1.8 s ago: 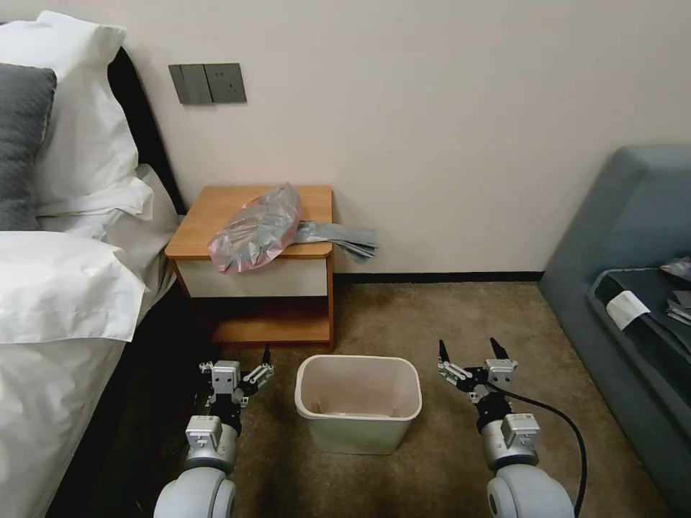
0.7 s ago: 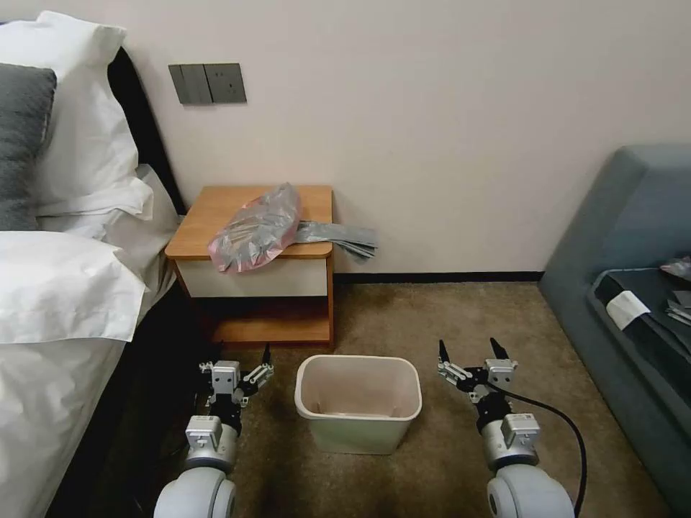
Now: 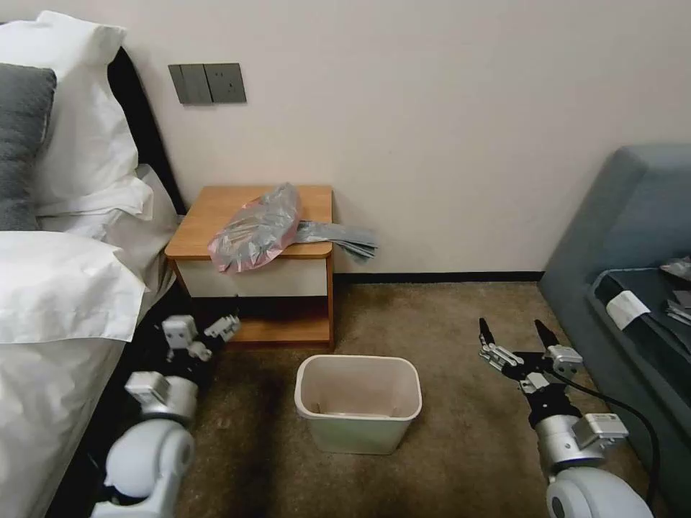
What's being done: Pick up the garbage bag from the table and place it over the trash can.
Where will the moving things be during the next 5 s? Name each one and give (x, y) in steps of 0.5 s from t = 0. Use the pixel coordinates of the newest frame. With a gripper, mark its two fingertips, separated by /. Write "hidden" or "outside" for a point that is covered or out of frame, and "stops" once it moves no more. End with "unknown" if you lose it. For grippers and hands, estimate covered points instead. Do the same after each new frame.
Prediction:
gray garbage bag with pink edge: (276, 231) (276, 231) (276, 231) (276, 231) (276, 231) (277, 229) (278, 228) (278, 226) (276, 226) (281, 261) (313, 351)
robot's left gripper: (198, 307)/(247, 306) (191, 297)/(236, 291) (189, 305)/(236, 299) (183, 312)/(230, 303) (176, 324)/(222, 313) (171, 331)/(218, 319) (168, 334)/(216, 321) (168, 334)/(216, 321) (165, 334)/(213, 321) (153, 327)/(200, 311) (145, 317)/(192, 299)
robot's right gripper: (539, 321)/(484, 320) (507, 304)/(460, 303) (436, 289)/(407, 278) (387, 275)/(369, 256) (363, 261)/(352, 237) (358, 250)/(347, 226) (354, 239)/(345, 223) (351, 228)/(349, 225) (350, 225)/(350, 225) (353, 254)/(353, 254) (356, 319)/(356, 319)

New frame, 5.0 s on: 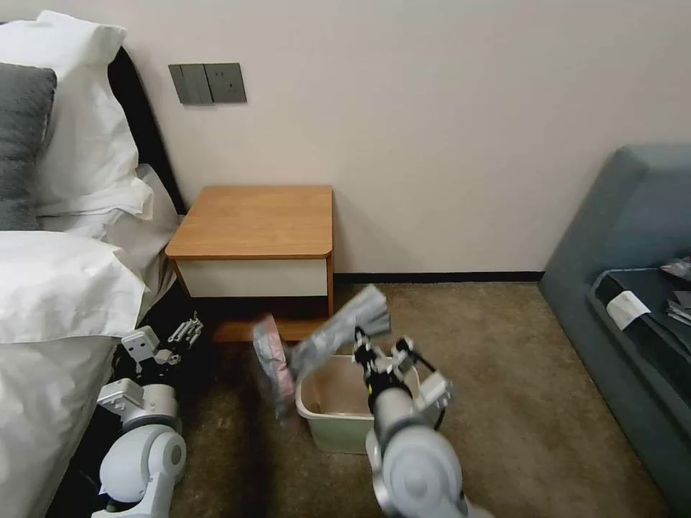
gray garbage bag with pink edge: (313, 351) (317, 367) (302, 387) (294, 387) (300, 385) (309, 384) (313, 385) (315, 386) (318, 386) stops
robot's left gripper: (145, 317)/(192, 299) (156, 318)/(201, 301) (161, 317)/(207, 301) (168, 315)/(214, 300) (195, 326)/(239, 314) (244, 315)/(284, 307) (299, 335)/(335, 328) (280, 363)/(321, 359) (277, 370)/(318, 366) (285, 377)/(321, 374) (298, 376)/(311, 376)
robot's right gripper: (356, 319)/(356, 319) (383, 357)/(383, 357) (372, 376)/(372, 376) (382, 396)/(372, 388) (441, 406)/(406, 382) (490, 385)/(447, 355) (485, 379)/(442, 350) (486, 380)/(443, 351) (493, 382)/(449, 353) (503, 385)/(458, 354) (505, 383)/(461, 351)

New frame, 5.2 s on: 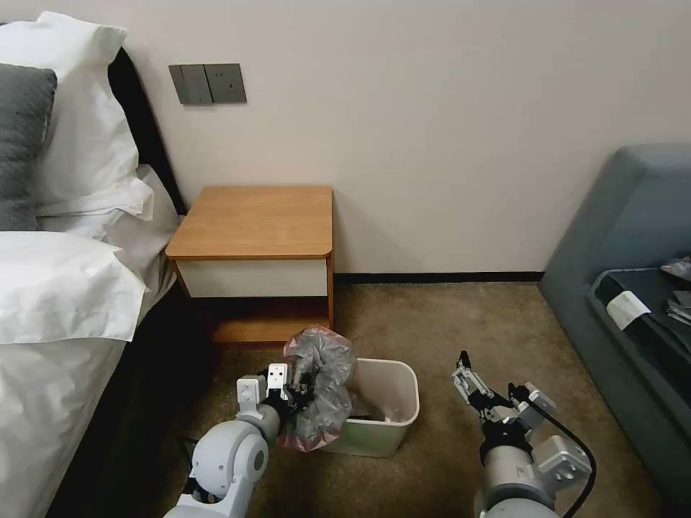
gray garbage bag with pink edge: (322, 388) (315, 380) (298, 357) (299, 357) (302, 357) (304, 358) (302, 356) (304, 354) (317, 344) (331, 342) (333, 345)
cream plastic trash can: (355, 406) (347, 390) (335, 365) (338, 365) (346, 369) (348, 370) (346, 366) (340, 363) (334, 361) (333, 356) (330, 353)
robot's left gripper: (303, 377)/(309, 376) (299, 368)/(300, 368) (278, 333)/(279, 333) (277, 330)/(278, 330) (291, 331)/(292, 331) (290, 331)/(291, 331) (287, 329)/(288, 329) (281, 328)/(283, 328) (275, 321)/(277, 322) (274, 319)/(276, 320) (271, 316)/(272, 316)
robot's right gripper: (508, 384)/(463, 353) (496, 365)/(450, 339) (395, 316)/(354, 324) (358, 344)/(321, 351) (346, 338)/(310, 346) (338, 337)/(310, 344) (324, 339)/(316, 342) (321, 340)/(321, 340) (354, 325)/(354, 325) (393, 319)/(393, 319) (412, 335)/(406, 338)

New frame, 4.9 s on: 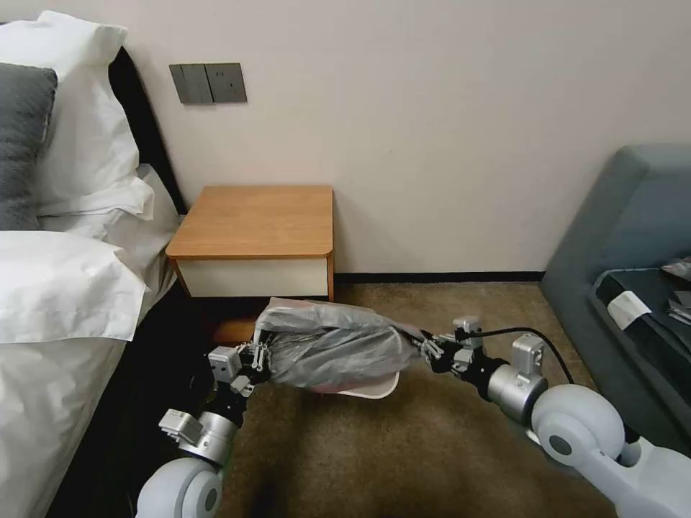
gray garbage bag with pink edge: (334, 344) (329, 347) (325, 350) (316, 339) (312, 335) stops
cream plastic trash can: (331, 353) (325, 352) (318, 352) (309, 342) stops
robot's left gripper: (271, 316)/(273, 316) (267, 317)/(268, 317) (262, 337)/(264, 337) (250, 337)/(252, 337) (245, 331)/(247, 331) (248, 336)/(250, 335) stops
robot's right gripper: (408, 332)/(406, 333) (425, 350)/(404, 362) (446, 323)/(405, 355) (420, 323)/(378, 336) (382, 359)/(350, 357) (374, 358)/(344, 356) (361, 356)/(347, 355) (355, 355)/(355, 355) (351, 360)/(351, 360) (351, 358)/(351, 358) (370, 349)/(352, 347)

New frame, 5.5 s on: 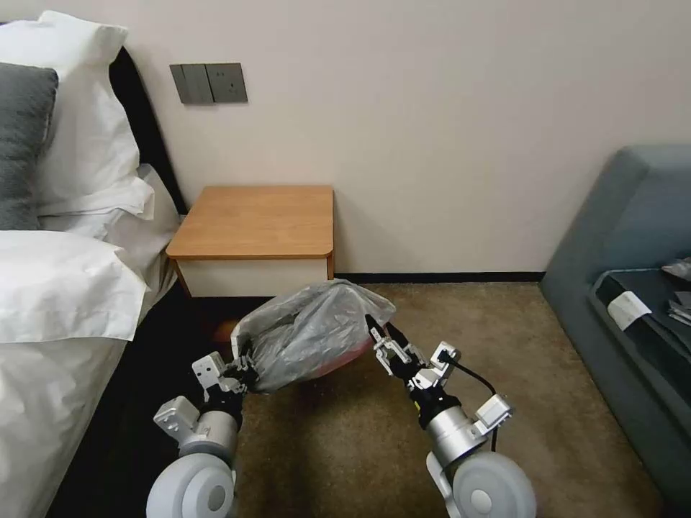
gray garbage bag with pink edge: (312, 335) (312, 333) (313, 330) (317, 327) (321, 329) (325, 329) (329, 328) stops
cream plastic trash can: (307, 338) (307, 336) (307, 334) (314, 330) (317, 332) (321, 331) (325, 330) (327, 328) stops
robot's left gripper: (248, 340)/(250, 339) (249, 338)/(250, 338) (249, 337)/(250, 336) (261, 335)/(262, 334) (263, 334)/(264, 333) (275, 339)/(275, 339) (279, 339)/(279, 338) stops
robot's right gripper: (386, 327)/(366, 320) (373, 327)/(369, 325) (377, 321)/(377, 321) (384, 332)/(384, 332) (393, 333)/(392, 333) (432, 311)/(412, 307) (425, 312)/(406, 299) (416, 317)/(398, 305) (411, 313)/(399, 301) (402, 310)/(398, 306) (407, 310)/(407, 310)

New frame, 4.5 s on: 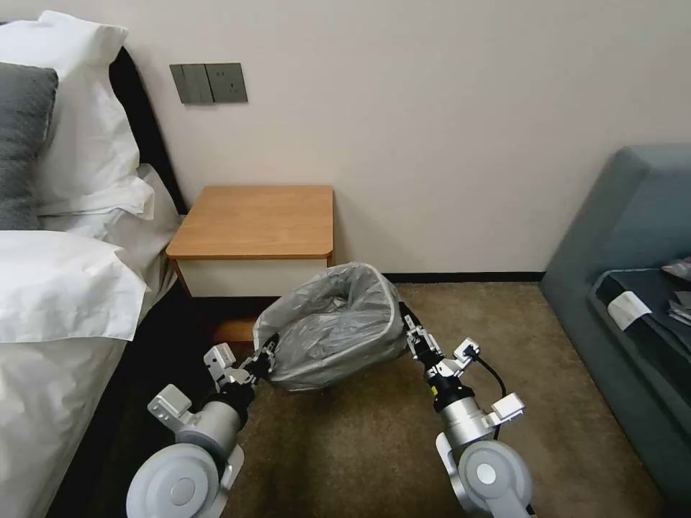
gray garbage bag with pink edge: (329, 327) (334, 327) (336, 325) (322, 333) (308, 337) (304, 339) (304, 344) (307, 347) (310, 350) (321, 350) (335, 383)
cream plastic trash can: (327, 329) (331, 329) (331, 328) (321, 336) (308, 339) (304, 342) (304, 346) (307, 349) (310, 352) (321, 355) (335, 390)
robot's left gripper: (276, 334)/(277, 333) (279, 333)/(280, 333) (279, 332)/(280, 332) (268, 333)/(269, 333) (251, 323)/(252, 323) (250, 321)/(251, 320) (249, 322)/(251, 322) (260, 328)/(261, 328) (257, 331)/(258, 331) (264, 342)/(265, 341) (282, 368)/(283, 368)
robot's right gripper: (402, 310)/(398, 306) (407, 310)/(407, 310) (414, 317)/(414, 317) (451, 320)/(433, 319) (383, 293)/(358, 319) (329, 322)/(326, 327) (301, 337)/(300, 338) (301, 352)/(301, 353) (292, 355)/(292, 355) (330, 307)/(329, 307) (422, 259)/(397, 266)

